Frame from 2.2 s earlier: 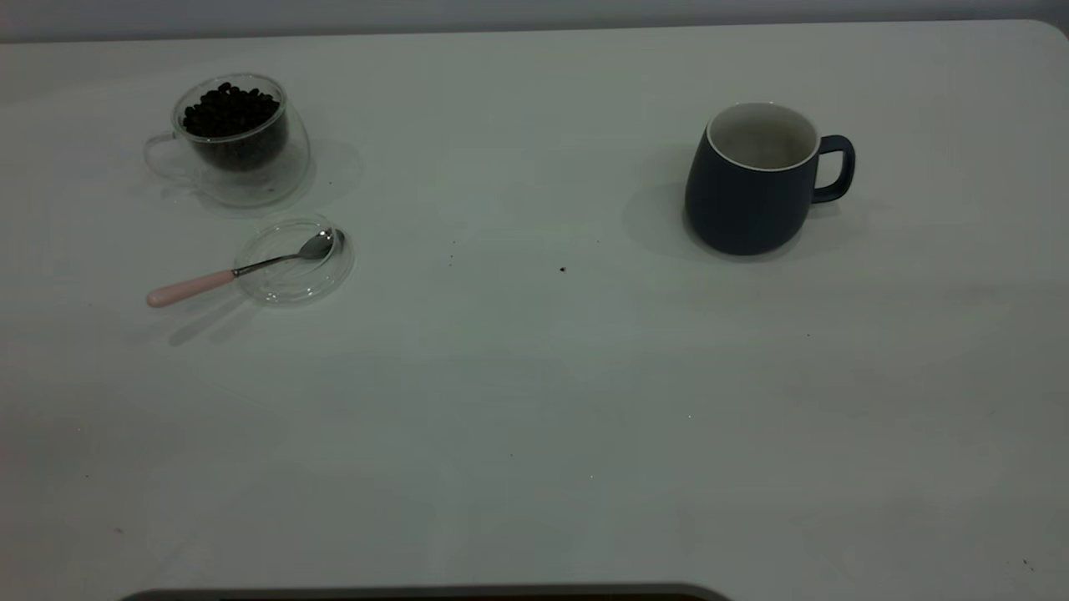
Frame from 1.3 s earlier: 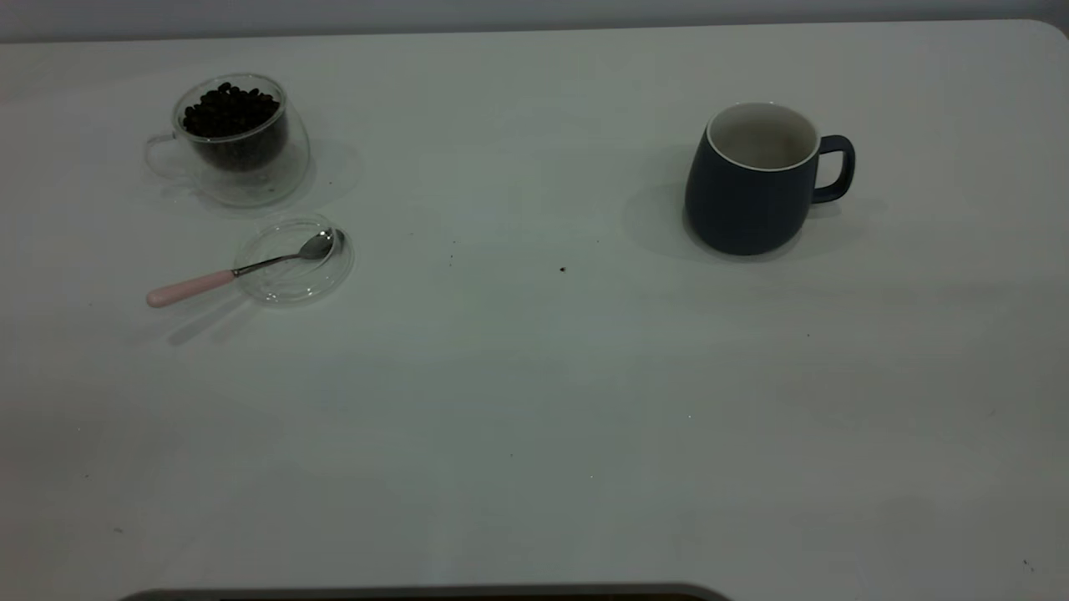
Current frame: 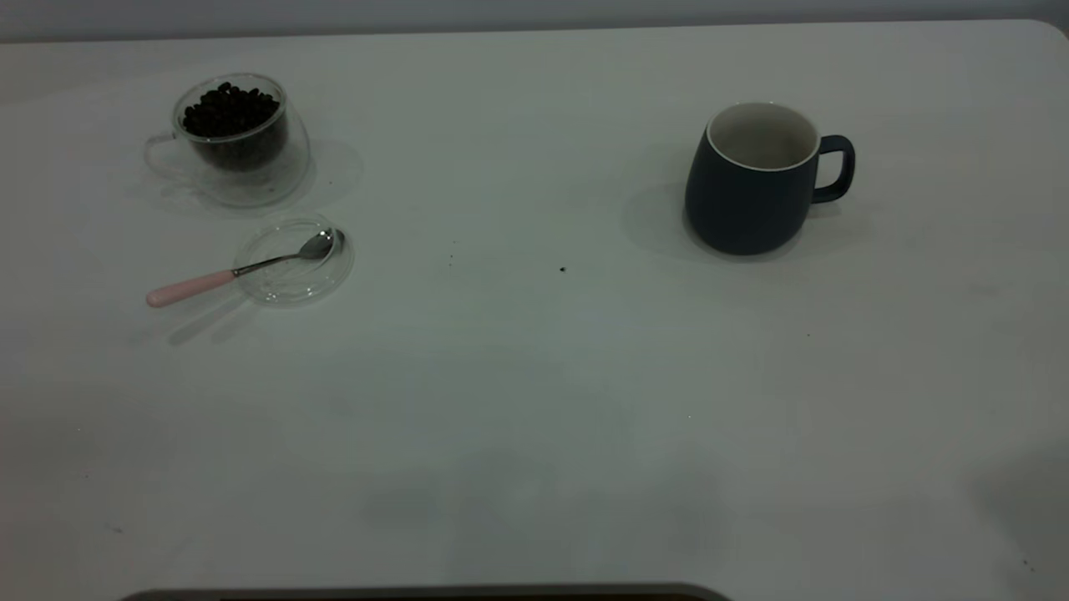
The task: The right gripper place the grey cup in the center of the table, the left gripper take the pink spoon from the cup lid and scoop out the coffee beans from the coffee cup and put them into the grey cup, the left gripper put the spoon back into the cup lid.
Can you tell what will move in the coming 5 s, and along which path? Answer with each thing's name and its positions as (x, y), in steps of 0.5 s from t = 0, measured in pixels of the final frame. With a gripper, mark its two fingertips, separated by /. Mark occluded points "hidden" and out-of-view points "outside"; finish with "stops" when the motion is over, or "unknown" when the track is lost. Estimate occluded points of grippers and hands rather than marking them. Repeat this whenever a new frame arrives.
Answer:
dark grey mug: (762, 179) (762, 179) (762, 179) (746, 181) (659, 194) (526, 213) (515, 215) stops
robot's right gripper: outside outside (933, 175)/(942, 113) (838, 202)/(839, 142) (720, 212)/(722, 151) (566, 227)/(580, 164) (575, 32)/outside outside outside outside outside

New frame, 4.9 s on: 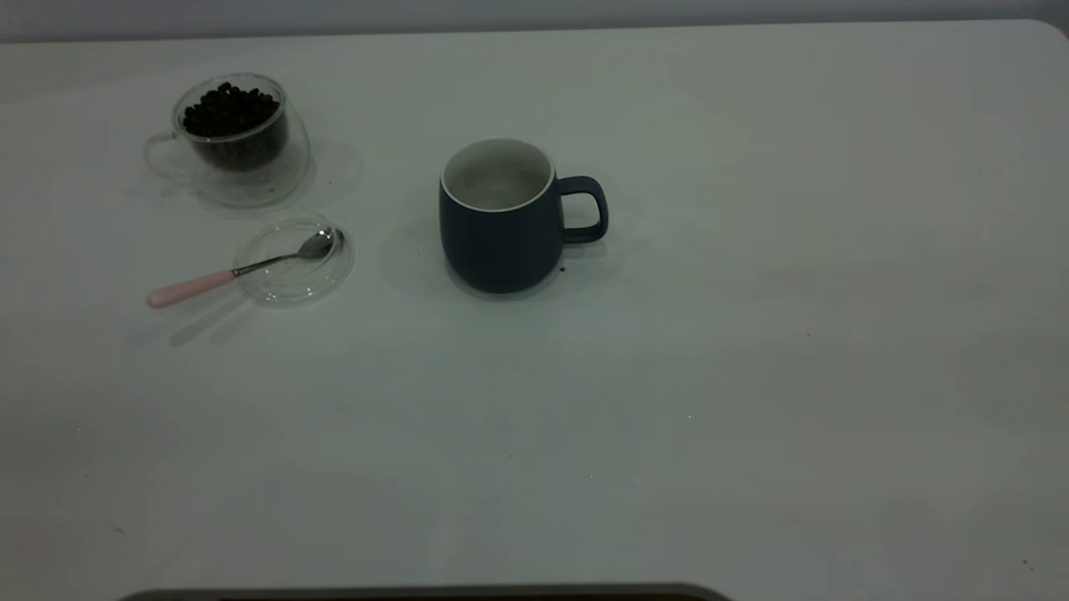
robot's left gripper: outside outside outside outside outside outside outside outside outside (57, 283)/(92, 216) (125, 307)/(145, 240)

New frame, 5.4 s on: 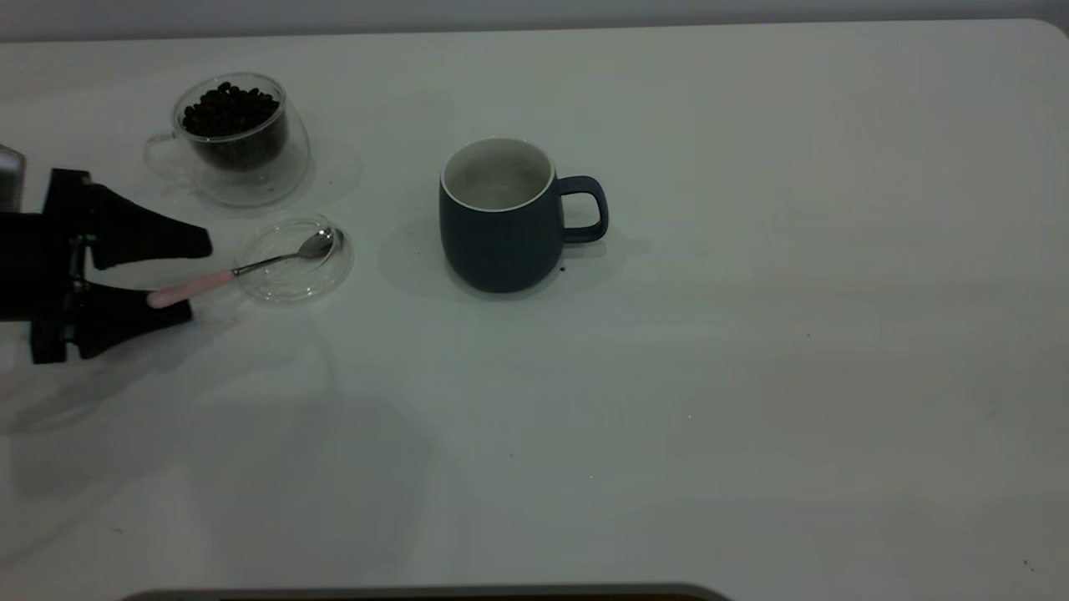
pink-handled spoon: (246, 269) (246, 269) (249, 250) (229, 220) (208, 189) (188, 158) (136, 71) (141, 68) (147, 51) (156, 64) (165, 87)
robot's left gripper: (181, 312)/(201, 247) (198, 300)/(213, 240) (199, 273)/(208, 237) (199, 259)/(202, 248) (170, 242)/(174, 232) (105, 151)/(108, 141) (35, 31)/(41, 24) (70, 35)/(76, 30) (79, 10)/(85, 7) (99, 35)/(103, 35) (108, 59)/(112, 59)

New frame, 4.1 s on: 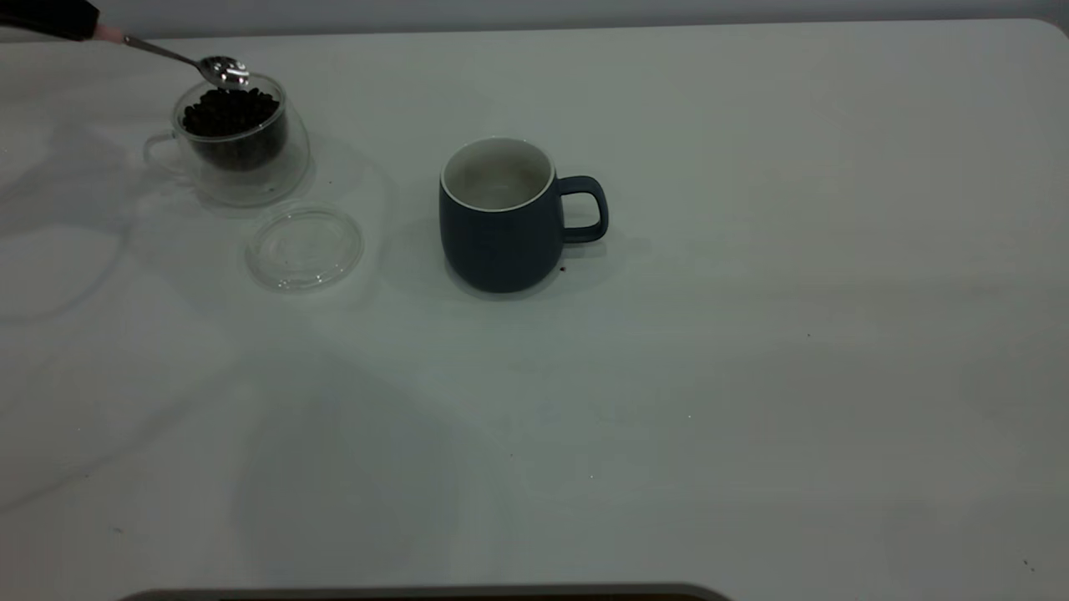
pink-handled spoon: (149, 47) (158, 70) (167, 93) (177, 116) (167, 112) (168, 112) (158, 110) (147, 97) (150, 93) (156, 80) (180, 86)
robot's left gripper: (84, 19)/(89, 17) (107, 44)/(111, 44) (110, 64)/(114, 63) (119, 94)/(123, 91) (100, 85)/(104, 79) (106, 97)/(109, 89) (93, 102)/(94, 93) (86, 95)/(87, 85) (90, 95)/(90, 84) (90, 75)/(90, 64) (91, 76)/(91, 64)

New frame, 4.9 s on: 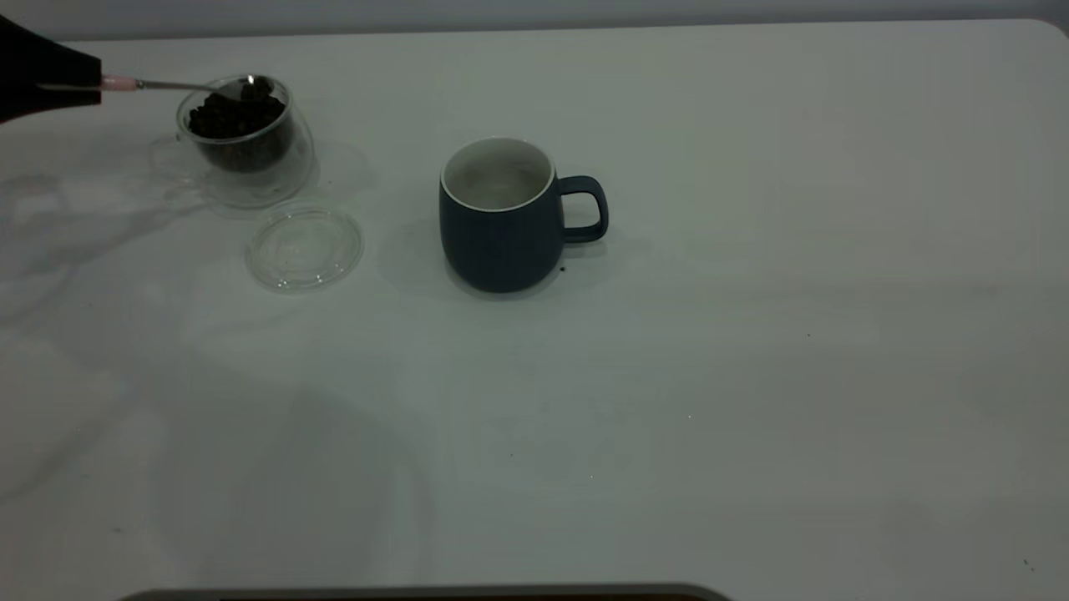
pink-handled spoon: (160, 85) (241, 90) (322, 96) (386, 110) (412, 129) (424, 119) (313, 72) (198, 115) (194, 188) (223, 232) (238, 239)
robot's left gripper: (91, 83)/(91, 71) (150, 78)/(150, 66) (266, 85)/(267, 73) (328, 96)/(330, 86) (355, 124)/(358, 119) (369, 103)/(371, 101) (235, 14)/(236, 6) (82, 112)/(81, 102) (100, 208)/(103, 200) (167, 235)/(170, 228) (200, 244)/(204, 237)

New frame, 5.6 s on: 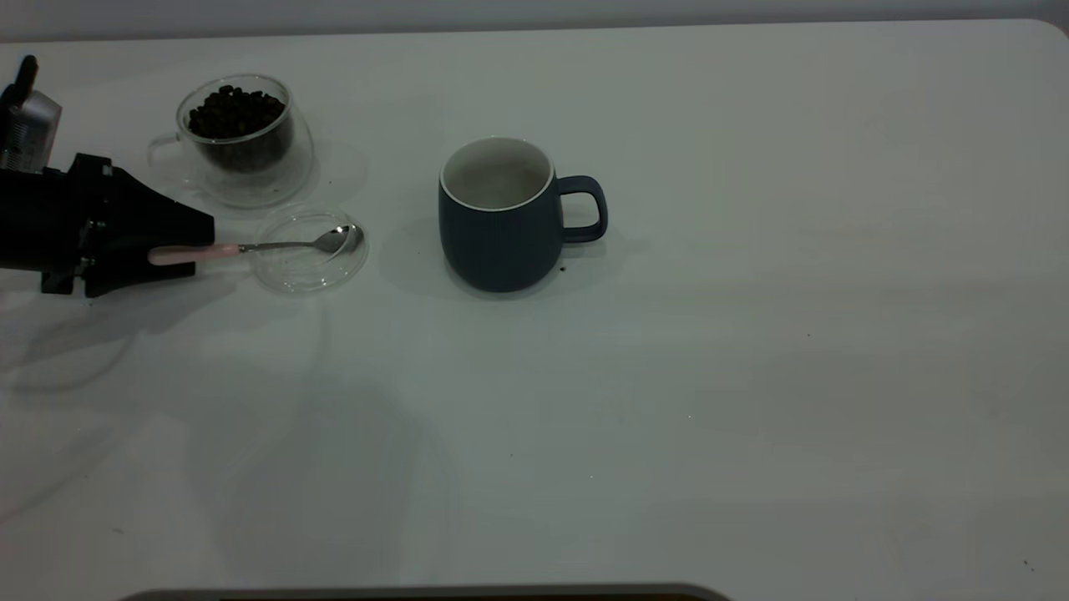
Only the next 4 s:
robot's left gripper: (190, 264)/(208, 233) (111, 170)/(140, 143) outside outside outside outside outside outside outside

